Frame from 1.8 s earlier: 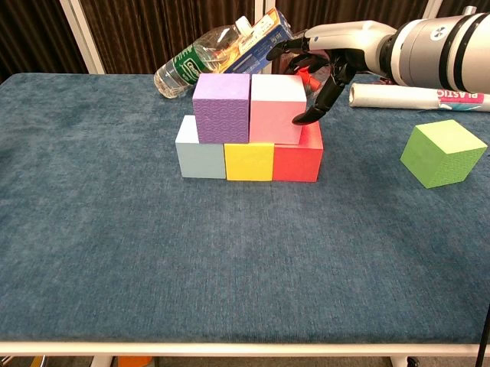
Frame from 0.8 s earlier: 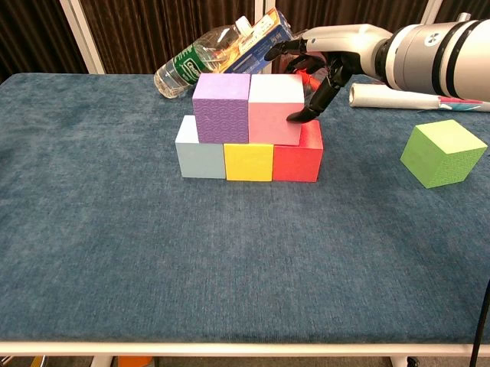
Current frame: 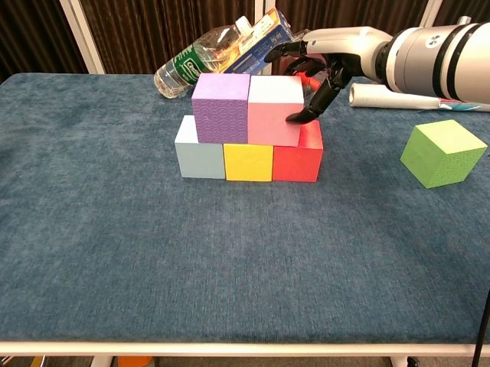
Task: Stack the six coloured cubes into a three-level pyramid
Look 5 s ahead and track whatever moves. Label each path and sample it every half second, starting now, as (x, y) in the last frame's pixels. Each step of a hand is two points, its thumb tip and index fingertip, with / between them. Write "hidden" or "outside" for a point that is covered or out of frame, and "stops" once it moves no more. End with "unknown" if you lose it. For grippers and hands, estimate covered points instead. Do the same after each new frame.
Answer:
five-fingered robot hand: (286, 120)/(265, 61) (290, 122)/(267, 64) (362, 83)/(340, 23) (468, 97)/(437, 38) (478, 135)/(438, 70) (456, 159)/(412, 89) (396, 127)/(363, 54) (315, 106)/(276, 28) (290, 115)/(257, 42) (276, 120)/(248, 52) (273, 121)/(245, 54)

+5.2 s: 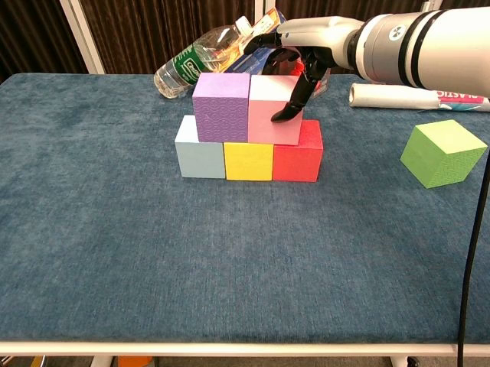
five-fingered robot hand: (272, 120)/(244, 53) (272, 117)/(246, 51) (270, 117)/(244, 51) (267, 119)/(241, 53) (268, 123)/(240, 57) (268, 121)/(238, 52) (250, 117)/(222, 45) (229, 115)/(202, 46) (221, 111)/(196, 45) stops

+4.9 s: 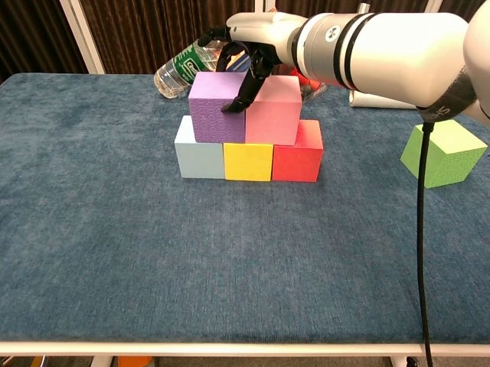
pink cube: (273, 109) (272, 109) (272, 109) (272, 109) (272, 109) (272, 109) (272, 109) (272, 109) (272, 109) (263, 109) (260, 109)
purple cube: (219, 106) (219, 108) (218, 107) (218, 107) (218, 107) (218, 107) (218, 107) (218, 107) (218, 107) (209, 108) (207, 108)
light blue cube: (202, 147) (202, 147) (202, 147) (202, 147) (202, 147) (202, 147) (202, 147) (202, 147) (202, 147) (194, 147) (191, 148)
yellow cube: (249, 150) (249, 150) (249, 150) (249, 150) (249, 150) (249, 150) (249, 150) (249, 150) (249, 150) (240, 150) (238, 150)
red cube: (296, 151) (296, 151) (296, 151) (296, 151) (296, 151) (296, 151) (296, 151) (296, 151) (296, 150) (287, 150) (285, 150)
five-fingered robot hand: (222, 110)/(198, 44) (223, 112)/(200, 47) (228, 116)/(203, 54) (255, 100)/(231, 38) (360, 68)/(341, 14) (447, 88)/(417, 33) (429, 139)/(383, 71) (376, 149)/(343, 104) (342, 158)/(315, 117) (327, 161)/(300, 119) (395, 117)/(362, 60)

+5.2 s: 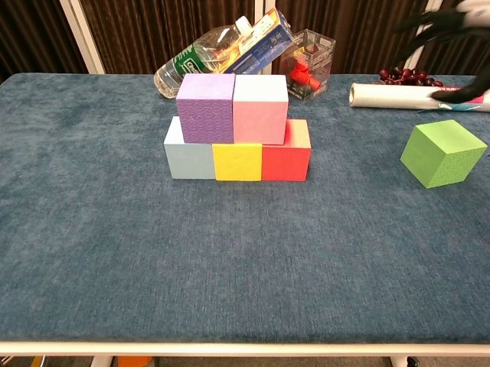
green cube: (443, 153) (443, 153) (443, 153) (430, 127) (351, 41) (269, 29) (237, 48) (235, 56) (234, 58) (233, 56) (234, 51)
five-fingered robot hand: (430, 96)/(394, 31) (488, 134)/(455, 70) (465, 167)/(415, 99) (442, 138)/(398, 69) (359, 46)/(331, 5) (268, 33)/(242, 0) (234, 55)/(205, 2) (232, 64)/(206, 3) (240, 67)/(210, 2) (249, 69)/(207, 2) (243, 67)/(201, 3)

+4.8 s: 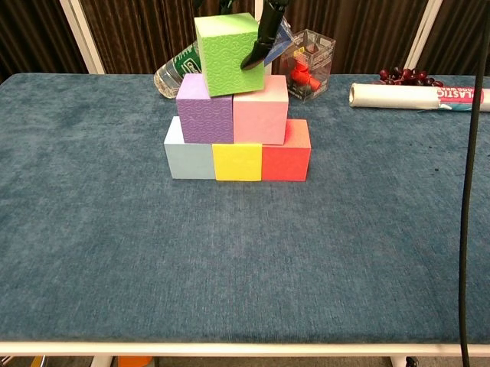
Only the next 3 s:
green cube: (230, 53) (239, 49) (240, 50) (233, 55) stops
five-fingered robot hand: (241, 68)/(196, 5) (246, 66)/(209, 2) (246, 68)/(215, 1) (239, 73)/(210, 6) (237, 76)/(209, 11) (238, 78)/(208, 5) (261, 47)/(232, 0)

